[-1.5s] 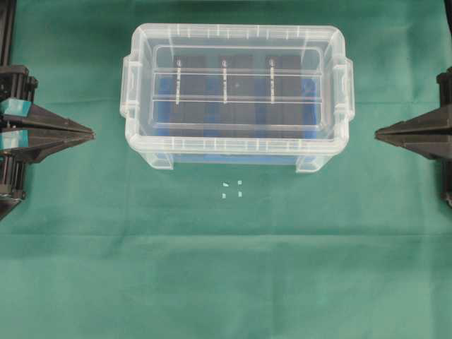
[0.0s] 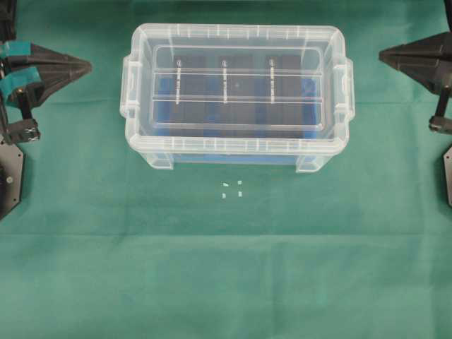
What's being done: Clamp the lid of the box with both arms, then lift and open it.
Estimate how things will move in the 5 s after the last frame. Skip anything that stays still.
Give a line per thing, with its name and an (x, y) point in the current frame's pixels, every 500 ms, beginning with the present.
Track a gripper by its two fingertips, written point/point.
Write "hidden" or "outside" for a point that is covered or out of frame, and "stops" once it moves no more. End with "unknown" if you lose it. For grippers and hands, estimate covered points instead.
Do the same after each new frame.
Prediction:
robot's left gripper: (85, 64)/(85, 65) (76, 82)/(76, 83) (61, 104)/(61, 105) (58, 105)/(58, 106) (76, 102)/(76, 103) (109, 92)/(110, 93) (128, 87)/(128, 88) (128, 87)/(128, 88) (127, 87)/(127, 87) (124, 88)/(124, 88) (121, 87)/(121, 88)
robot's right gripper: (387, 47)/(388, 45) (377, 77)/(378, 75) (385, 97)/(385, 95) (387, 98)/(387, 96) (382, 96)/(382, 94) (363, 91)/(363, 89) (350, 88)/(351, 86) (345, 86)/(346, 83) (345, 86)/(346, 83) (344, 84)/(344, 82) (345, 80)/(345, 78)

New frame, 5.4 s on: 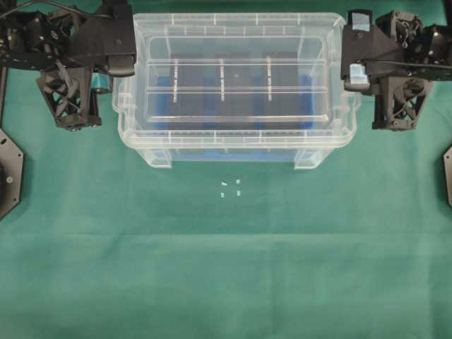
clear plastic lid: (237, 78) (236, 79) (234, 113) (232, 166) (231, 206) (229, 225) (230, 234) (231, 240) (232, 245) (232, 245) (233, 241)
robot's left gripper: (119, 83)/(119, 84) (116, 83)/(116, 84) (115, 117)/(115, 118) (113, 174)/(113, 175) (108, 223)/(108, 224) (108, 238)/(108, 239) (114, 248)/(114, 249) (126, 252)/(126, 253) (135, 254)/(135, 255) (133, 253)/(133, 254) (117, 245)/(117, 245)
robot's right gripper: (349, 77)/(350, 75) (349, 76)/(350, 74) (348, 108)/(348, 106) (350, 153)/(351, 151) (347, 194)/(347, 192) (345, 208)/(345, 205) (342, 213)/(342, 210) (337, 221)/(337, 219) (329, 235)/(329, 233) (328, 238)/(328, 236) (350, 240)/(351, 238)

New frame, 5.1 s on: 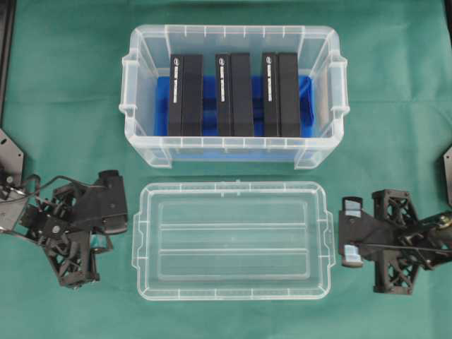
robot's left gripper: (113, 245)/(113, 245) (112, 249)/(112, 249) (126, 283)/(126, 284) (135, 289)/(135, 290) (155, 259)/(155, 260) (164, 164)/(164, 165) (149, 83)/(149, 84) (133, 62)/(133, 63) (128, 60)/(128, 61) (121, 59)/(121, 60) (121, 59)/(122, 60)
robot's right gripper: (355, 241)/(355, 239) (356, 244)/(356, 242) (353, 249)/(353, 246) (342, 251)/(342, 248) (323, 210)/(323, 207) (322, 116)/(323, 113) (341, 55)/(342, 52) (349, 47)/(350, 44) stops

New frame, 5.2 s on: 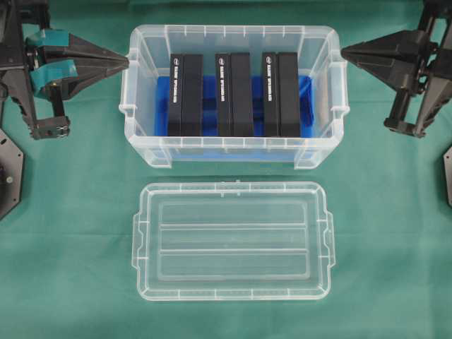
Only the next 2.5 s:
robot's left gripper: (123, 60)/(123, 61) (123, 60)/(123, 61) (122, 61)/(122, 62) (122, 63)/(123, 64) (123, 68)/(123, 69) (124, 70)/(124, 71)

